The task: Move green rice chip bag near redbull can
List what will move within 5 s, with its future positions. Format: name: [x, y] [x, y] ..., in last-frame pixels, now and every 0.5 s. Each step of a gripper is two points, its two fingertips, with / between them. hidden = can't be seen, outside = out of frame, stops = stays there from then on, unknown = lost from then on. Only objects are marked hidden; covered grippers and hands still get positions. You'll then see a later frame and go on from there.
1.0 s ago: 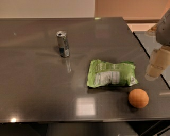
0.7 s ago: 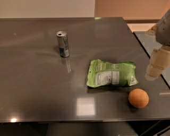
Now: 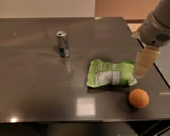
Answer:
green rice chip bag: [112, 74] [112, 74] [112, 74] [112, 74] [112, 74] [111, 73] [109, 69] [104, 61] [99, 55] [94, 53] [90, 52]
robot gripper: [137, 77]/[133, 36] [128, 82]/[124, 43] [121, 88]/[118, 52] [117, 89]/[115, 58] [114, 84]/[113, 65] [113, 79]/[113, 69] [111, 73]/[110, 64] [106, 63]/[106, 55] [101, 57]/[100, 49] [96, 55]/[95, 48] [92, 54]/[92, 47]

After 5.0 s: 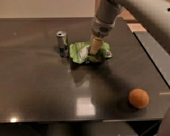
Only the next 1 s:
green rice chip bag: [90, 52] [88, 54] [87, 56]
robot gripper: [92, 54]/[92, 47] [90, 55]/[90, 47] [90, 55]/[88, 45]

